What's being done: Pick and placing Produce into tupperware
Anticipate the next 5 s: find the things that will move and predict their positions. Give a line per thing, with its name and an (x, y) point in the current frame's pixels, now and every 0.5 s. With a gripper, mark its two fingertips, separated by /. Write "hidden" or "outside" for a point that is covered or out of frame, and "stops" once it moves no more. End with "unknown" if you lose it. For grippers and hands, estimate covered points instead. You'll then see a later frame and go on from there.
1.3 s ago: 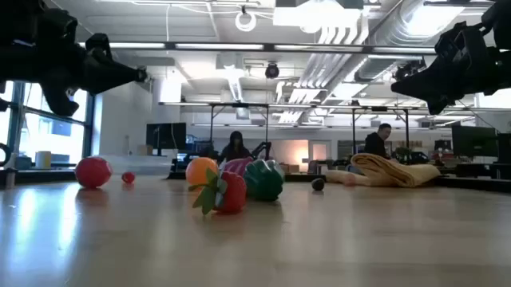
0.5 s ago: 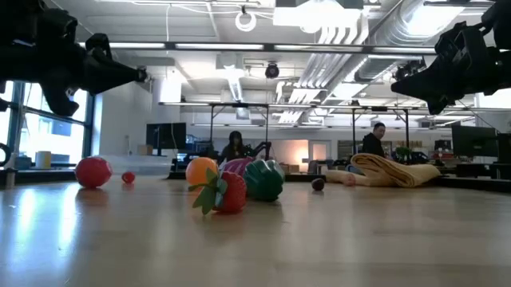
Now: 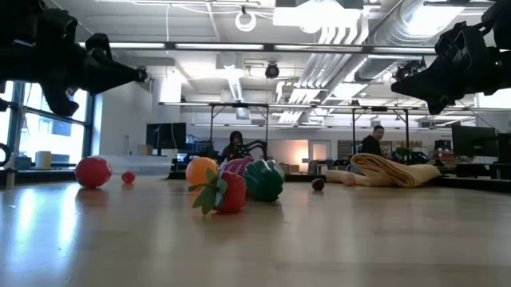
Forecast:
robot's left gripper: (140, 77)/(140, 77) (140, 77)/(140, 77) (140, 77)/(140, 77) (140, 77)/(140, 77) (141, 77)/(140, 77) (141, 72)/(141, 72) (140, 71)/(139, 71) (117, 0)/(116, 0) outside (135, 51)/(135, 51) (153, 76)/(153, 76)
robot's right gripper: (391, 90)/(391, 90) (391, 90)/(391, 90) (391, 90)/(391, 90) (391, 90)/(391, 90) (391, 90)/(391, 90) (390, 80)/(390, 80) (390, 60)/(390, 60) (400, 27)/(400, 27) (394, 8)/(394, 8) (355, 45)/(355, 45) (331, 49)/(331, 49)

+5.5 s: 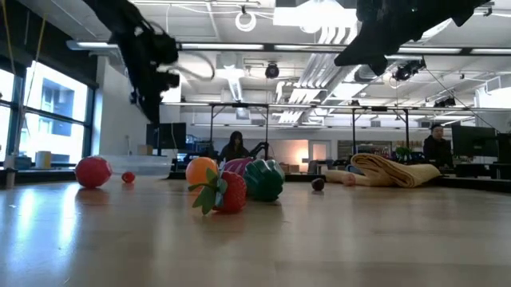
clear plastic container: (136, 166) (136, 166) (143, 162) (161, 165) (169, 166) (180, 167) (193, 168) (207, 169) (220, 169) (227, 170) (228, 170)
robot's left gripper: (155, 131)/(155, 131) (155, 161)/(155, 161) (161, 179)/(161, 179) (196, 166)/(196, 166) (192, 161)/(192, 161) (187, 180)/(187, 180) (219, 174)/(219, 174) (235, 179)/(235, 179) (247, 178)/(247, 178) (265, 171)/(265, 171) (241, 176)/(241, 176)

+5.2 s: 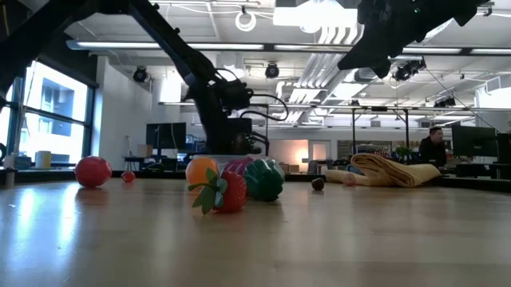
toy orange: (202, 173) (202, 173) (202, 173) (206, 173) (209, 173) (210, 173) (211, 173) (206, 173) (199, 173) (191, 172) (177, 172)
robot's left gripper: (232, 176)/(232, 176) (236, 172)/(236, 172) (230, 180)/(230, 180) (237, 180)/(237, 180) (234, 179)/(234, 179) (238, 179)/(238, 179) (242, 143)/(241, 143) (221, 53)/(221, 53) (154, 58)/(154, 58) (131, 45)/(131, 45) (138, 79)/(138, 80)

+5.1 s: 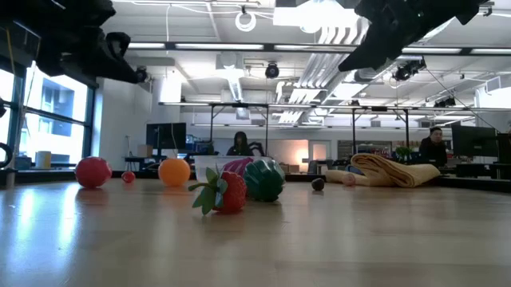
toy orange: (174, 172) (168, 171) (180, 172) (184, 172) (177, 172) (172, 172) (178, 172) (185, 172) (180, 172) (173, 172) (175, 172)
robot's right gripper: (339, 70)/(339, 70) (342, 78)/(342, 80) (327, 53)/(328, 58) (318, 107)/(327, 108) (341, 158)/(351, 157) (334, 160)/(344, 159) (343, 167)/(353, 165) (339, 176)/(350, 175) (337, 175)/(357, 172) (336, 177)/(356, 174) (337, 186)/(357, 185)

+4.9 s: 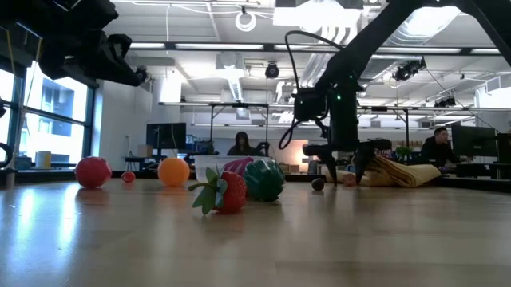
small pink toy fruit: (349, 179) (347, 179) (346, 180) (344, 180) (311, 138) (278, 95) (259, 69) hidden hidden hidden hidden
robot's right gripper: (336, 187)/(357, 185) (337, 186)/(354, 186) (339, 186)/(350, 186) (339, 186)/(348, 185) (318, 155)/(326, 156) (264, 86)/(267, 90) (244, 97)/(245, 100) (234, 157)/(236, 158) (241, 171)/(243, 171) stops

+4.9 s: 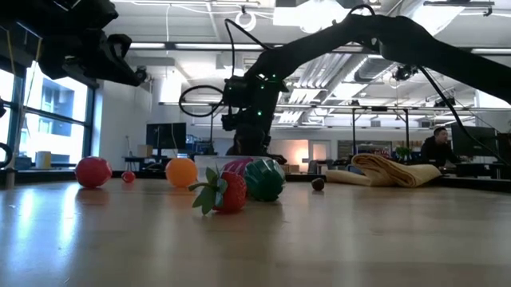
robot's right gripper: (244, 172)/(246, 172) (249, 141)/(251, 142) (274, 130)/(277, 132) (291, 154)/(294, 155) (289, 177)/(290, 177) (284, 185)/(285, 184) (281, 184)/(283, 183) (278, 182)/(280, 182) (276, 184)/(277, 184) stops

